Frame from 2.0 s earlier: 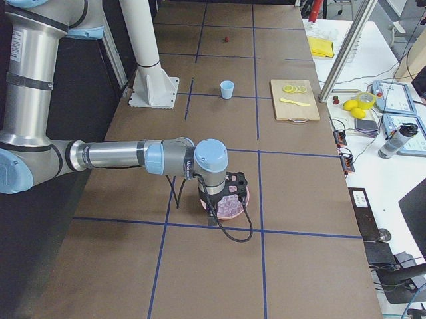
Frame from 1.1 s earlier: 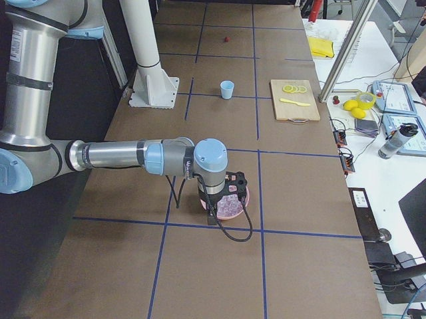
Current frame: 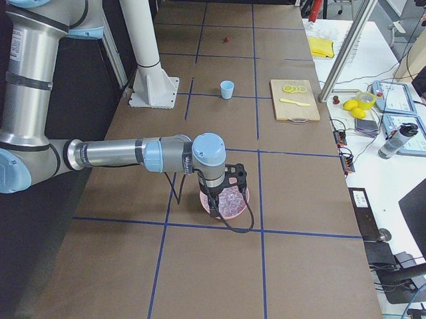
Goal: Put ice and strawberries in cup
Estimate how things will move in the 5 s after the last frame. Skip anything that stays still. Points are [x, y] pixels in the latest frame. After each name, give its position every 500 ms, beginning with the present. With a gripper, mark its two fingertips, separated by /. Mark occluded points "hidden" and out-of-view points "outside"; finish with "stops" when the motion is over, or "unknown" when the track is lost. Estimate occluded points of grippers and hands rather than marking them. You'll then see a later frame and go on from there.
left gripper: [214, 217]/[215, 211] [212, 199]/[214, 194] [210, 182]/[214, 178] [210, 185]/[213, 181] [209, 188]/[213, 184] [209, 191]/[213, 186] [209, 193]/[213, 188] [211, 193]/[215, 189] [214, 194]/[216, 191] [215, 193]/[217, 190] [216, 190]/[218, 188]

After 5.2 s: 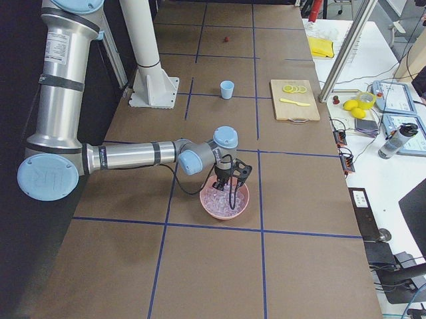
clear ice cube: [217, 189] [217, 177] [215, 144] [213, 107] [214, 83] [219, 81] [224, 79] hidden hidden hidden hidden
left gripper: [216, 189]/[218, 187] [216, 178]/[218, 176] [214, 144]/[217, 142] [212, 107]/[215, 106] [213, 83]/[216, 82] [218, 81]/[221, 80] [222, 80]/[225, 78] [223, 85]/[225, 83] [223, 90]/[225, 88] [223, 97]/[226, 95] [229, 132]/[230, 128]

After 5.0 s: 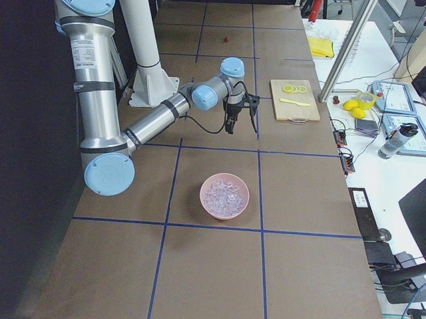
clear ice cube: [226, 207] [226, 207] [226, 207] [226, 207] [226, 207] [226, 207] [226, 206] [227, 201] [228, 190] [231, 155] [231, 128]
left gripper: [229, 134]/[230, 130] [238, 173]/[237, 169] [238, 194]/[237, 189] [236, 204]/[234, 198] [232, 205]/[231, 201] [229, 207]/[228, 203] [226, 207]/[226, 204] [227, 202]/[226, 199] [228, 191]/[227, 188] [231, 157]/[231, 154] [231, 129]/[231, 127]

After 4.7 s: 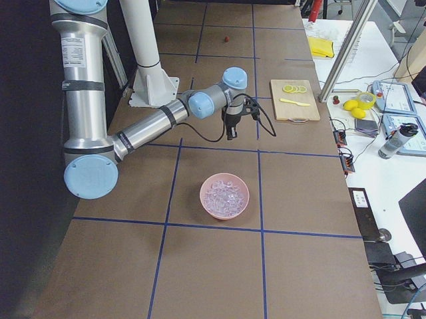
clear ice cube: [232, 138] [230, 118] [227, 99] [225, 83] hidden hidden hidden hidden hidden hidden hidden
left gripper: [232, 140]/[232, 137] [230, 120]/[230, 117] [227, 100]/[227, 97] [225, 84]/[225, 82] [225, 86]/[225, 83] [226, 87]/[226, 85] [227, 86]/[227, 83] [229, 100]/[229, 97] [230, 125]/[230, 121] [233, 151]/[233, 146] [238, 177]/[237, 172]

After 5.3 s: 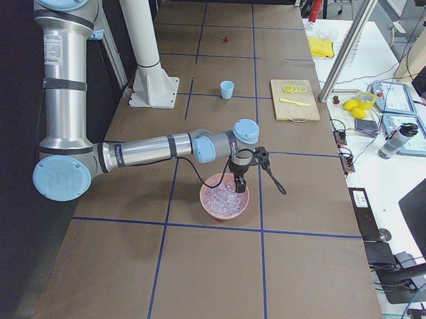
clear ice cube: [234, 208] [234, 208] [234, 208] [234, 208] [234, 208] [234, 208] [235, 193] [235, 170] [235, 147] [232, 116] [230, 85]
left gripper: [240, 193]/[240, 187] [237, 198]/[237, 193] [234, 203]/[234, 198] [233, 206]/[233, 202] [234, 207]/[234, 204] [234, 208]/[234, 205] [235, 193]/[235, 191] [235, 171]/[235, 169] [235, 147]/[235, 145] [232, 116]/[233, 114] [229, 85]/[230, 83]

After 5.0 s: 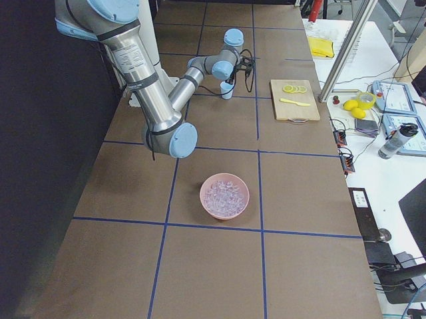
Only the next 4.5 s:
clear ice cube: [230, 83] [225, 82] [220, 82] hidden hidden hidden hidden hidden hidden hidden
left gripper: [229, 84]/[230, 82] [224, 83]/[226, 81] [220, 82]/[222, 80] [220, 83]/[222, 81] [220, 84]/[223, 82] [223, 85]/[225, 83] [228, 86]/[230, 84] [230, 96]/[232, 93] [228, 103]/[230, 100] [225, 110]/[227, 106]
right gripper: outside outside outside outside outside outside outside [229, 13]/[229, 11] [230, 24]/[230, 21] [231, 35]/[231, 32]

